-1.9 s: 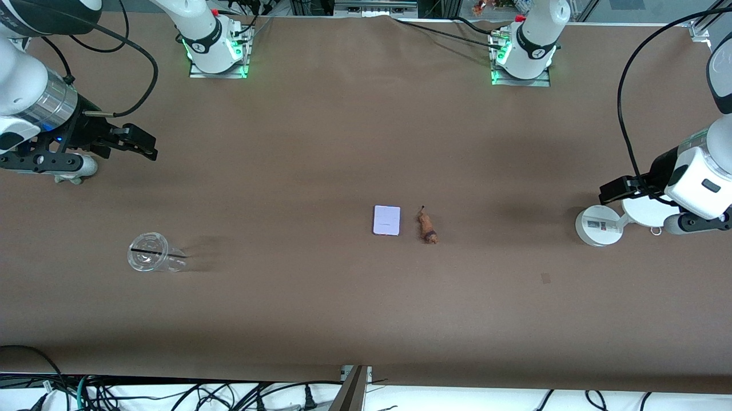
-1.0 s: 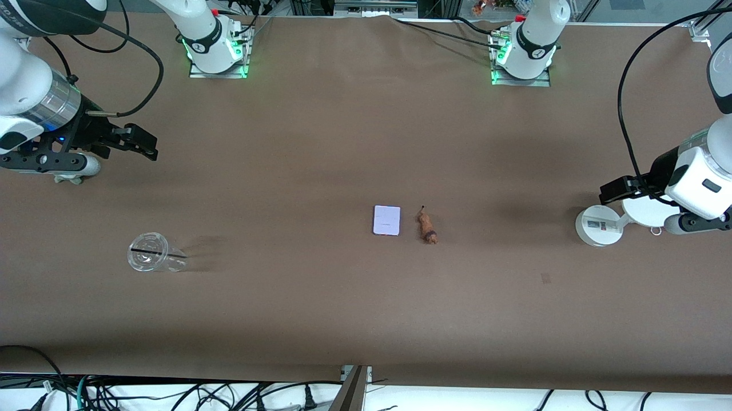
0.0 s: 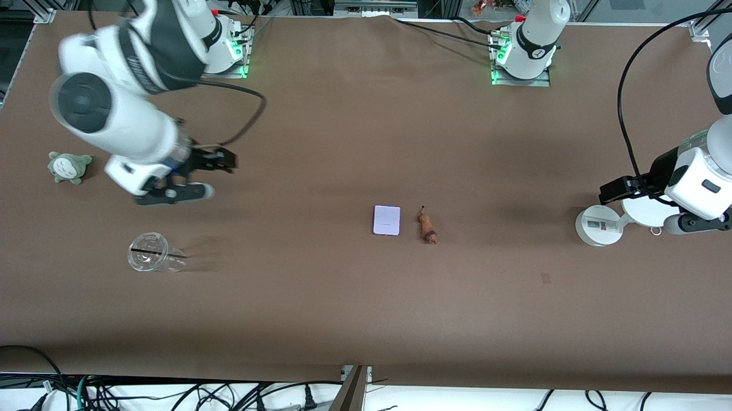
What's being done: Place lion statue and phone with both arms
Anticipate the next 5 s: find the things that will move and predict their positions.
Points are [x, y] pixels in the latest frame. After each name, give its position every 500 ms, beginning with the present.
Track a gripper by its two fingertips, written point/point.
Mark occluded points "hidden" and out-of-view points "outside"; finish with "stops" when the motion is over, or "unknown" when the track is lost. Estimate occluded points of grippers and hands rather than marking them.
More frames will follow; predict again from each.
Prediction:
lavender folded phone: [387, 220] [387, 220] [387, 220] [387, 220] [387, 220] [387, 220] [387, 220] [370, 227] [333, 234] [293, 240] [253, 246]
robot's left gripper: [602, 200]/[646, 194] [592, 201]/[635, 196] [553, 204]/[594, 200] [500, 226]/[537, 222] [482, 242]/[516, 238] [464, 247]/[495, 243] [445, 244]/[475, 239] [438, 243]/[468, 237] [429, 241]/[459, 234] [414, 231]/[443, 224] [415, 235]/[439, 229]
robot's right gripper: [188, 174]/[227, 170] [286, 194]/[320, 195] [350, 204]/[380, 208] [369, 202]/[397, 207] [372, 210]/[400, 216] [373, 213]/[401, 219] [374, 214]/[399, 219] [358, 220]/[384, 224] [315, 231]/[343, 233] [292, 233]/[320, 234] [234, 243]/[263, 242]

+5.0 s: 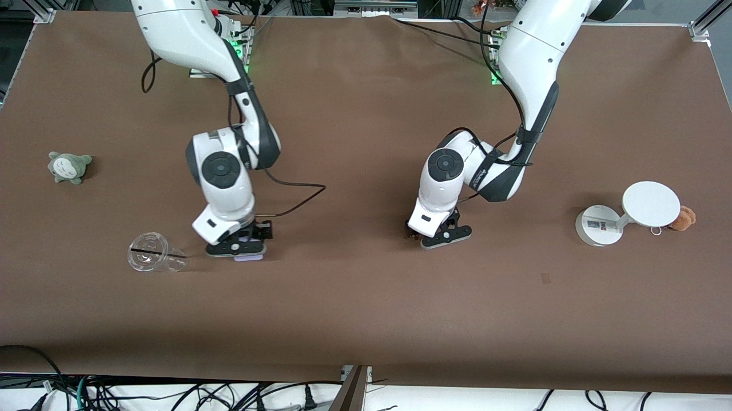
lavender folded phone: [248, 247] [216, 254] [225, 253] [226, 253] [227, 252] [229, 251] [232, 249] stops
small brown lion statue: hidden hidden hidden hidden [575, 241] [572, 237] [567, 231] stops
robot's left gripper: [415, 236]/[439, 230] [422, 237]/[433, 234] [451, 249]/[463, 247] [526, 260]/[539, 259] [564, 249]/[577, 248] [562, 241]/[574, 240] [559, 238]/[573, 237] [560, 239]/[592, 236] [558, 234]/[594, 230] [599, 224]/[641, 216] [621, 210]/[665, 200]
robot's right gripper: [229, 244]/[258, 243] [199, 252]/[228, 251] [209, 252]/[237, 251] [216, 251]/[244, 250] [214, 247]/[241, 247] [217, 246]/[243, 246] [219, 245]/[245, 246] [221, 241]/[251, 241] [220, 239]/[250, 238] [212, 224]/[245, 223] [154, 159]/[193, 157]

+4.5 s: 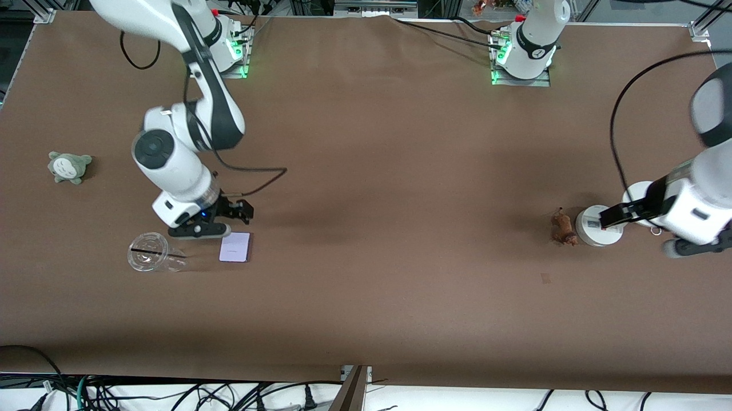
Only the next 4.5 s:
robot's left gripper: [602, 223]/[644, 215] [621, 209]/[665, 199] [610, 181]/[654, 172] [604, 171]/[647, 164] [606, 172]/[650, 165] [612, 172]/[656, 165] stops
robot's right gripper: [212, 222]/[245, 221] [149, 155]/[189, 153] [86, 116]/[131, 113] [90, 135]/[137, 134] [84, 138]/[130, 137] [82, 135]/[125, 135] [61, 132]/[107, 133] [52, 132]/[98, 133] stops

